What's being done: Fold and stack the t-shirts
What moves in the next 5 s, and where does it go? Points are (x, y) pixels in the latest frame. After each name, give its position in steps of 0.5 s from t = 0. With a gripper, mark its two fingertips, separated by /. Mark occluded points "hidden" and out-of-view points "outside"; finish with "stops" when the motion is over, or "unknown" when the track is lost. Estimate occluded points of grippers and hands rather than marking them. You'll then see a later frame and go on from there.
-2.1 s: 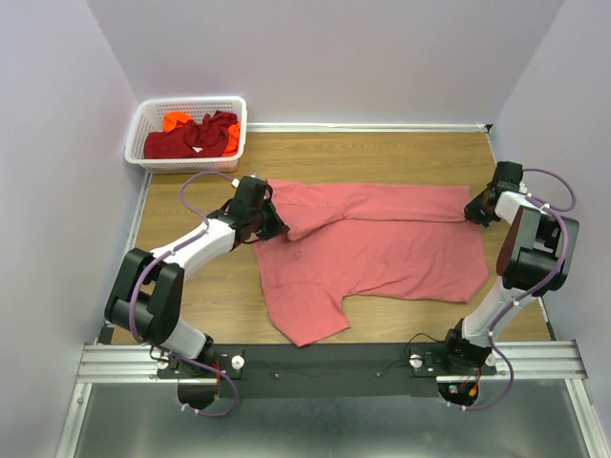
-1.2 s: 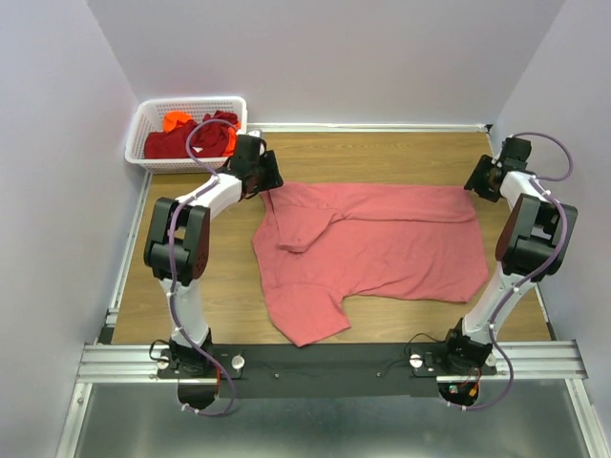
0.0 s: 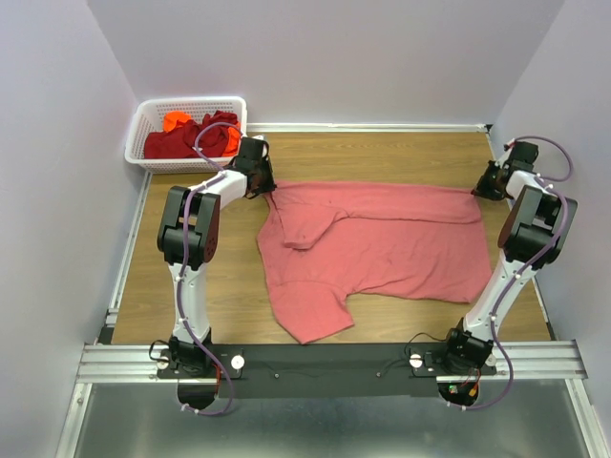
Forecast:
robot's left gripper: (272, 187)/(272, 187) (266, 180)/(277, 177) (257, 180)/(279, 174) (273, 214)/(295, 214) (287, 220)/(309, 224) (287, 221)/(309, 226) (296, 222)/(318, 231) (313, 231)/(326, 241) (305, 226)/(316, 233) (294, 195)/(306, 202) (291, 184)/(312, 190)
robot's right gripper: (474, 192)/(474, 192) (472, 188)/(481, 194) (469, 190)/(476, 197) (468, 219)/(474, 227) (472, 207)/(477, 214) (475, 217)/(479, 223) (446, 199)/(460, 215) (415, 223)/(434, 239) (413, 229)/(432, 245) (412, 234)/(431, 249) (407, 233)/(427, 246)

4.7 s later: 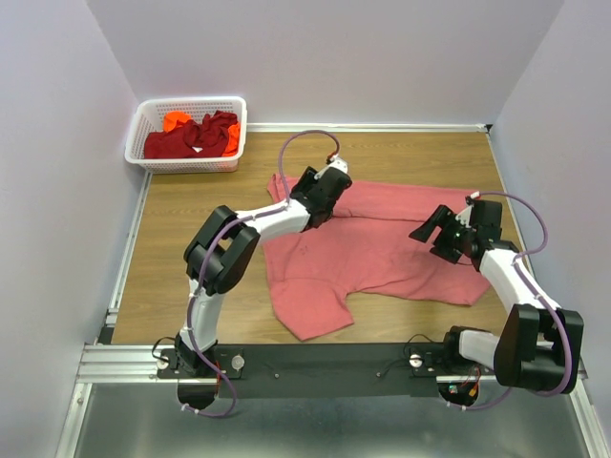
robot's left gripper: (292, 188)/(305, 195) (294, 196)/(318, 198) (308, 227)/(323, 222) (310, 224)/(322, 218) (311, 221)/(323, 215) (314, 215)/(323, 210) (320, 212)/(320, 212) (325, 219)/(325, 219) (331, 230)/(332, 229) (329, 245)/(344, 233) (274, 224)/(291, 214)
robot's right gripper: (410, 234)/(430, 249) (405, 233)/(425, 246) (404, 232)/(424, 244) (404, 233)/(424, 244) (404, 235)/(424, 246) (404, 234)/(424, 245) (403, 234)/(424, 245) (403, 233)/(423, 244) (402, 230)/(422, 240) (393, 227)/(412, 238) (355, 230)/(365, 236)

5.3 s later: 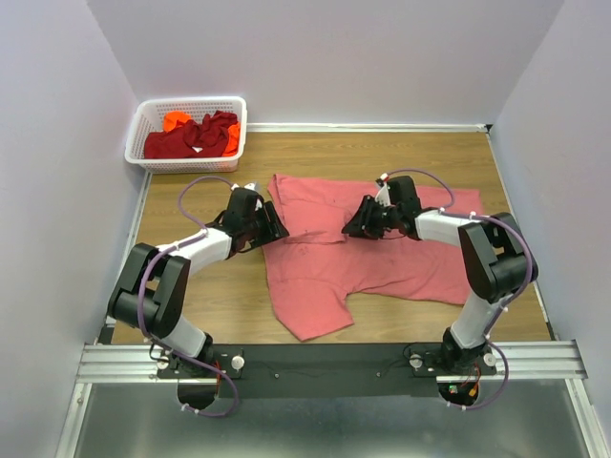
robot's left gripper: (272, 239)/(288, 232) (281, 240)/(293, 235) (288, 241)/(293, 239) (295, 241)/(295, 241) (295, 246)/(295, 246) (285, 253)/(298, 248) (300, 218)/(304, 217) (299, 245)/(299, 245) stops
robot's right gripper: (342, 230)/(349, 234) (341, 236)/(346, 238) (342, 236)/(344, 237) (343, 233)/(343, 233) (348, 232)/(349, 232) (346, 232)/(357, 235) (343, 219)/(353, 221) (339, 232)/(352, 236) (331, 233)/(346, 241) (329, 233)/(340, 242) (328, 223)/(337, 231)

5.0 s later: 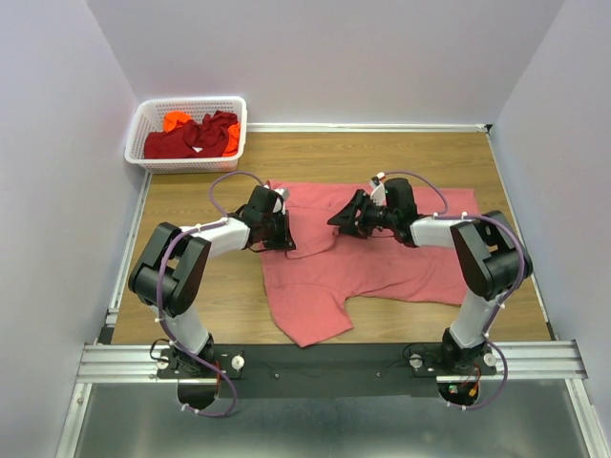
robot's left gripper: (295, 247)/(295, 247) (294, 247)/(294, 247) (293, 247)/(293, 247) (290, 248)/(290, 248) (279, 243)/(285, 243) (272, 181)/(277, 180) (270, 188)/(272, 187) (266, 183)/(267, 182) (264, 170)/(269, 168) (269, 202)/(282, 200) (294, 207)/(302, 207)
robot's right gripper: (328, 222)/(337, 230) (329, 216)/(340, 223) (330, 211)/(338, 215) (335, 237)/(337, 238) (360, 224)/(369, 228) (424, 191)/(436, 197) (443, 196)/(453, 203) (457, 185)/(465, 194) (454, 176)/(467, 188) (425, 197)/(447, 207) (401, 221)/(419, 226)

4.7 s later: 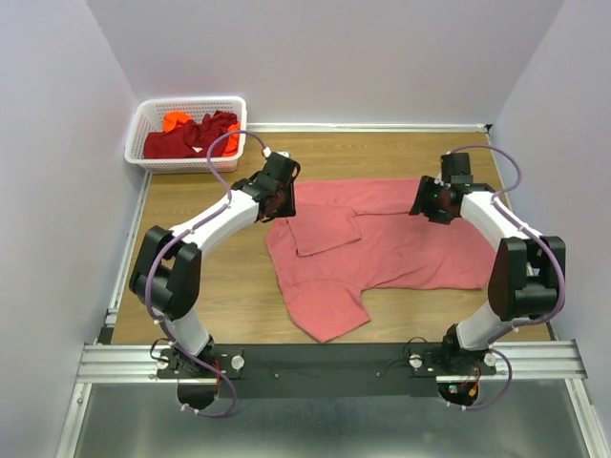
pink t-shirt: (372, 244) (372, 244) (370, 236) (367, 221) stops
robot's left gripper: (281, 212)/(292, 211) (296, 209)/(304, 208) (296, 203)/(303, 202) (283, 189)/(297, 187) (250, 240)/(267, 238) (259, 250)/(275, 249) (268, 251)/(283, 250) (277, 254)/(277, 254) (272, 254)/(272, 254) stops
robot's right gripper: (411, 212)/(430, 219) (399, 216)/(418, 222) (395, 208)/(413, 213) (396, 193)/(418, 198) (442, 217)/(468, 230) (449, 233)/(474, 249) (453, 236)/(477, 253) (462, 244)/(484, 263) (468, 260)/(478, 271) (463, 260)/(465, 263) (467, 213)/(477, 224)

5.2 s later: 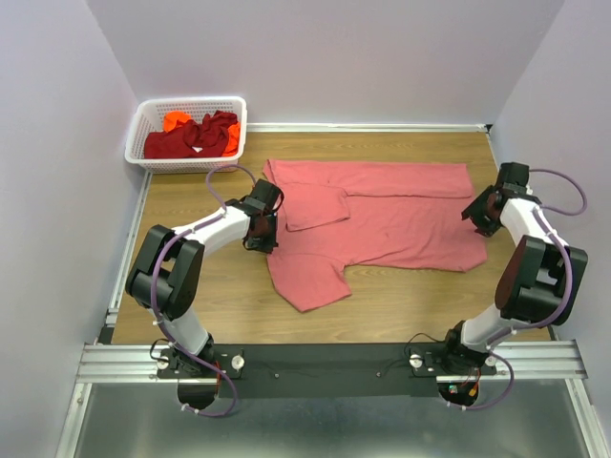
robot's left gripper: (270, 252)/(270, 252) (269, 251)/(269, 251) (269, 250)/(269, 250) (269, 251)/(269, 251) (269, 250)/(269, 250) (269, 252)/(269, 252) (268, 253)/(268, 253) (264, 252)/(264, 252) (254, 260)/(254, 260) (256, 231)/(256, 231) (258, 228)/(258, 228)
robot's right gripper: (465, 219)/(477, 231) (468, 253)/(482, 270) (462, 243)/(471, 259) (443, 206)/(452, 220) (470, 212)/(482, 227) (457, 231)/(466, 245) (460, 238)/(462, 241) (481, 249)/(481, 249) (487, 270)/(487, 270) (485, 256)/(485, 256) (482, 235)/(482, 235)

